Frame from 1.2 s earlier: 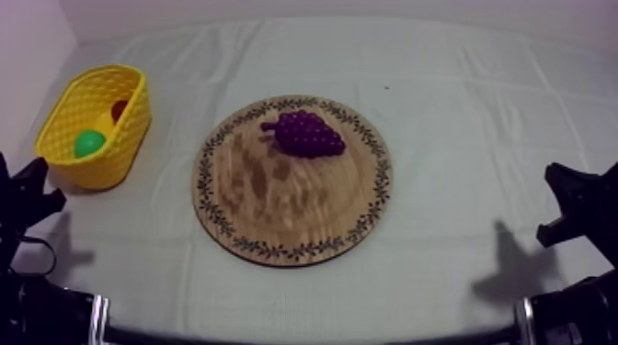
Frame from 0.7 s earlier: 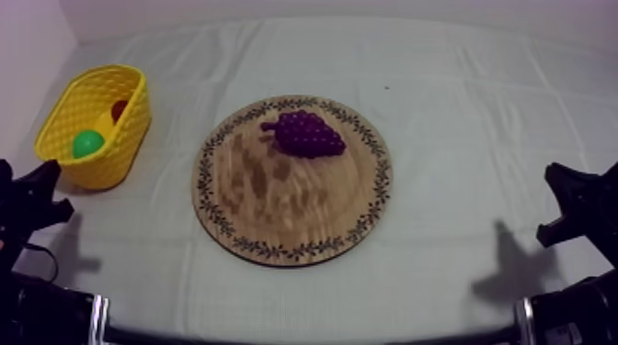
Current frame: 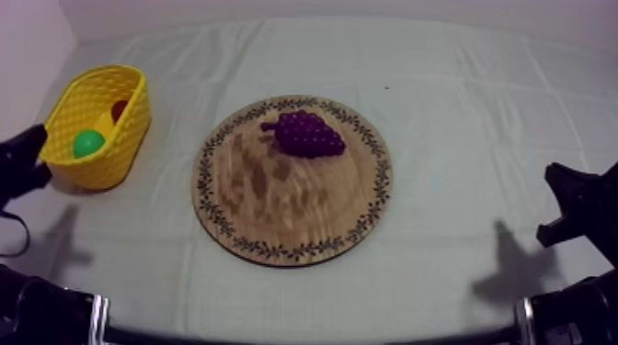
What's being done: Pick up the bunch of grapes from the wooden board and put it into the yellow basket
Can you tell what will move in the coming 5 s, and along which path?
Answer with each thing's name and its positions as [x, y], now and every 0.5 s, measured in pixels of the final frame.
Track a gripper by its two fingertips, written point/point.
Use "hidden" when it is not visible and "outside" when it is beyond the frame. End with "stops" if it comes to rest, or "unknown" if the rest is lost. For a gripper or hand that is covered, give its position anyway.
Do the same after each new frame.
purple grape bunch: [306, 134] [306, 134] [306, 134] [306, 134] [306, 134] [306, 134] [306, 134] [306, 135] [306, 134] [283, 122] [202, 77]
robot's left gripper: [47, 131]/[47, 131] [40, 28]/[40, 28] outside [256, 27]/[256, 27] [293, 87]/[293, 87] [274, 72]/[292, 119] [274, 87]/[286, 145] [291, 105]/[298, 161] [302, 116]/[311, 161] [290, 108]/[303, 143] [195, 78]/[216, 109]

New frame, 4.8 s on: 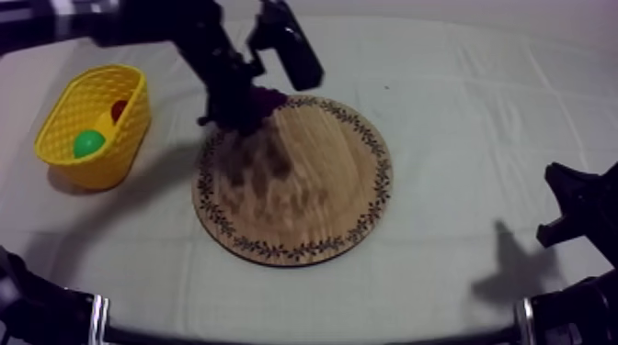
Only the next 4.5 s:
purple grape bunch: [246, 108] [136, 32] [81, 66] [70, 104] [103, 122] [100, 135] stops
green toy pear: [89, 146] [89, 146] [89, 146] [89, 146] [88, 122] [97, 109] stops
robot's left gripper: [242, 98]/[259, 132] [127, 11]/[159, 30] [71, 66]/[106, 69] [59, 105]/[94, 106] [38, 84]/[89, 81] [16, 60]/[52, 51] [24, 85]/[26, 85] [39, 155]/[39, 155] [47, 166]/[47, 166] [47, 166]/[47, 166]

